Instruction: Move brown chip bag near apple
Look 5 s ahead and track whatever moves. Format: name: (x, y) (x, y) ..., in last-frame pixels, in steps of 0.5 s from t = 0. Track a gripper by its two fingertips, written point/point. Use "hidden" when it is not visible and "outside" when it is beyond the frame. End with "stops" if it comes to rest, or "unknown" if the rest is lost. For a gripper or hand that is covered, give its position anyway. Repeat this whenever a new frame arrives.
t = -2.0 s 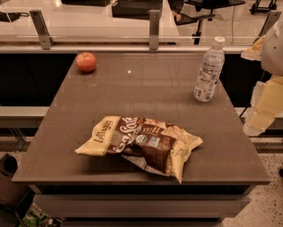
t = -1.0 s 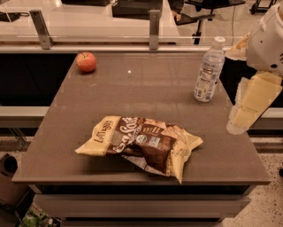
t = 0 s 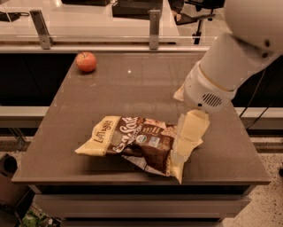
brown chip bag: (141, 143) (141, 142) (137, 141) (133, 140) (131, 140) (132, 137) (136, 127) (142, 115) (144, 106) (146, 91) (149, 73)
robot gripper: (177, 160)/(175, 96) (160, 171)/(158, 116) (148, 172)/(148, 128) (138, 168)/(142, 136) (134, 167)/(139, 141) (136, 162)/(141, 137) (140, 147)/(145, 124) (144, 133)/(149, 111) (145, 122)/(149, 102) (146, 107)/(150, 87) (147, 88)/(150, 70)

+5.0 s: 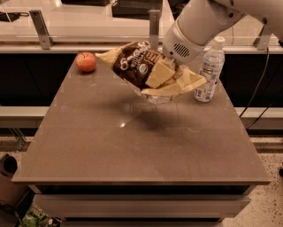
brown chip bag: (149, 73) (145, 60) (137, 50) (136, 50) (136, 52) (137, 47) (137, 42) (131, 44) (130, 47) (131, 54) (131, 61)
robot gripper: (147, 88)/(150, 70) (142, 74)/(146, 57) (134, 63)/(137, 47) (132, 63)/(135, 49) (130, 65)/(134, 51) (132, 61)/(134, 47) (131, 56)/(134, 43) (126, 58)/(129, 45) (125, 58)/(128, 46) (123, 61)/(126, 46) (121, 64)/(125, 46)

